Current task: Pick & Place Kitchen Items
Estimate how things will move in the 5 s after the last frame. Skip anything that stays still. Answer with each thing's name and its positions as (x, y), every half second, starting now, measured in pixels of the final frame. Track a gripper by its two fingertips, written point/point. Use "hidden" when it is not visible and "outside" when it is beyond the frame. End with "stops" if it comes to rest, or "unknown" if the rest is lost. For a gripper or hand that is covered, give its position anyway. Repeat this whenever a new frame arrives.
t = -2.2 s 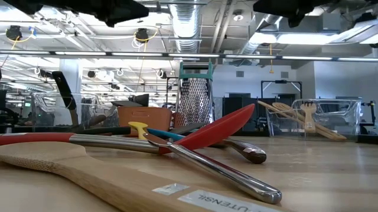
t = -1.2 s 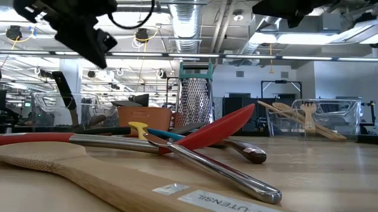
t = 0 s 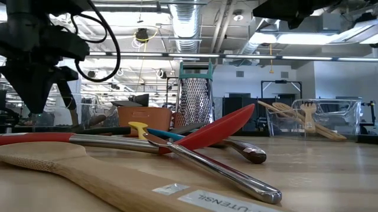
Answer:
dark wooden spoon: (62, 136) (62, 136) (62, 136) (62, 136) (62, 136) (62, 136) (64, 132) (68, 125) (71, 120) (73, 115) (117, 69)
robot's left gripper: (38, 113)/(38, 113) (53, 113)/(46, 113) (38, 133)/(28, 133) (32, 144)/(24, 145) (33, 146)/(27, 147) (34, 147)/(33, 147) (39, 135)/(39, 135) (44, 127)/(44, 127) (46, 125)/(46, 125) (58, 120)/(58, 120) (121, 79)/(121, 79)

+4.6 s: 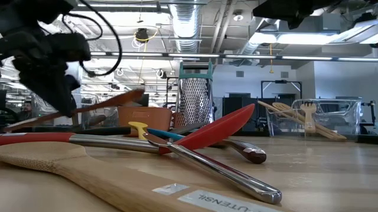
dark wooden spoon: (79, 110) (127, 58) (162, 35) (176, 36) (176, 35) (178, 34) (178, 35) (178, 33) (187, 33) (216, 36) (266, 54)
robot's left gripper: (69, 115)/(69, 115) (134, 63)/(134, 63) (163, 41)/(163, 41) (172, 42)/(172, 42) (172, 42)/(172, 42) (175, 40)/(175, 40) (175, 40)/(175, 40) (175, 39)/(175, 40) (170, 30)/(171, 30) (165, 40)/(169, 40) (164, 44)/(167, 45)
robot's right gripper: (254, 12)/(254, 12) (250, 12)/(250, 12) (224, 12)/(224, 12) (203, 29)/(203, 30) (180, 18)/(185, 28) (179, 20)/(185, 29) (182, 23)/(182, 24) (182, 23)/(182, 24) (185, 24)/(185, 25) (215, 27)/(215, 28) (266, 41)/(266, 42)

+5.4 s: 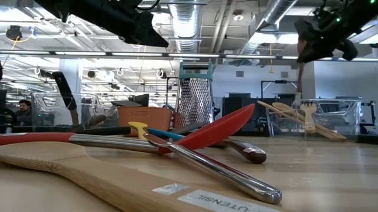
dark wooden spoon: (301, 71) (309, 83) (313, 96) (319, 112) (324, 120) stops
robot's left gripper: (164, 44)/(167, 44) (164, 44)/(167, 44) (164, 44)/(167, 44) (164, 44)/(167, 44) (164, 44)/(167, 44) (164, 44)/(167, 44) (164, 44)/(167, 45) (167, 44)/(170, 43) (174, 38)/(175, 35) (175, 35)/(176, 31) (175, 35)/(176, 31)
robot's right gripper: (298, 62)/(299, 62) (309, 76)/(310, 76) (310, 89)/(311, 89) (310, 99)/(315, 99) (294, 85)/(296, 86) (266, 30)/(266, 30) (249, 9)/(249, 9) outside (248, 14)/(248, 14) (246, 23)/(246, 23) (246, 25)/(246, 25)

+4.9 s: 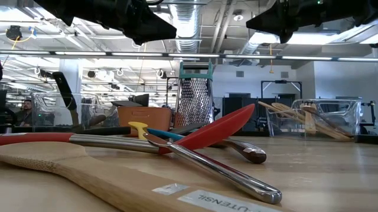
robot's left gripper: (175, 35)/(176, 31) (175, 35)/(176, 31) (171, 41)/(171, 41) (174, 31)/(174, 31) (163, 51)/(163, 51) (175, 46)/(175, 46) (154, 92)/(154, 92) (152, 95)/(152, 95) (154, 106)/(148, 109) (171, 95)/(171, 95) (147, 103)/(146, 103)
robot's right gripper: (246, 25)/(246, 25) (246, 25)/(246, 25) (246, 26)/(246, 26) (247, 28)/(247, 28) (247, 28)/(247, 28) (246, 27)/(247, 27) (246, 32)/(246, 32) (246, 36)/(246, 36) (246, 36)/(246, 36) (246, 37)/(246, 37) (247, 39)/(247, 39)

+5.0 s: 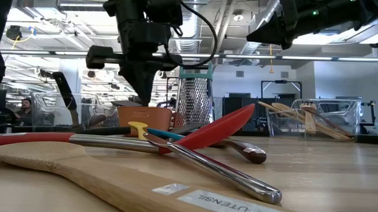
yellow spoon: (141, 131) (141, 131) (141, 131) (140, 131) (139, 131) (141, 131) (144, 130) (157, 97) (165, 73) (166, 63) (166, 61)
robot's left gripper: (147, 103)/(146, 103) (152, 101)/(152, 101) (152, 109)/(141, 110) (147, 127)/(135, 130) (143, 135)/(131, 139) (141, 136)/(140, 136) (139, 136)/(138, 136) (150, 111)/(150, 112) (171, 46)/(171, 46) (172, 53)/(172, 53) (174, 63)/(174, 63)
robot's right gripper: (247, 39)/(247, 39) (247, 39)/(247, 39) (247, 39)/(247, 39) (247, 39)/(247, 39) (247, 39)/(247, 39) (247, 39)/(247, 39) (247, 39)/(247, 39) (247, 39)/(247, 39) (246, 36)/(246, 36) (244, 28)/(244, 28) (205, 43)/(205, 43)

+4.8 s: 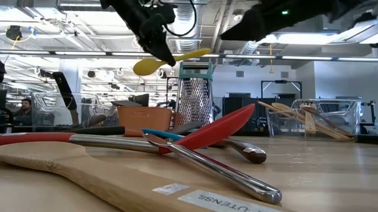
yellow spoon: (168, 60) (165, 61) (164, 59) (164, 54) (164, 48) (164, 42) (164, 37) (195, 41) (245, 53) (278, 70) (284, 88)
robot's left gripper: (173, 64)/(174, 64) (172, 64)/(172, 64) (172, 60)/(172, 60) (172, 51)/(172, 51) (171, 48)/(171, 48) (177, 47)/(176, 45) (189, 42)/(188, 33) (183, 11)/(181, 3) outside (163, 5)/(162, 2) (164, 5)/(163, 2)
robot's right gripper: (221, 38)/(221, 38) (197, 49)/(197, 49) (192, 56)/(195, 45) (185, 65)/(187, 56) (185, 64)/(186, 63) (187, 64)/(187, 64) (185, 62)/(185, 62) (211, 71)/(211, 71) (251, 74)/(251, 74) (283, 90)/(283, 90) (296, 112)/(296, 112)

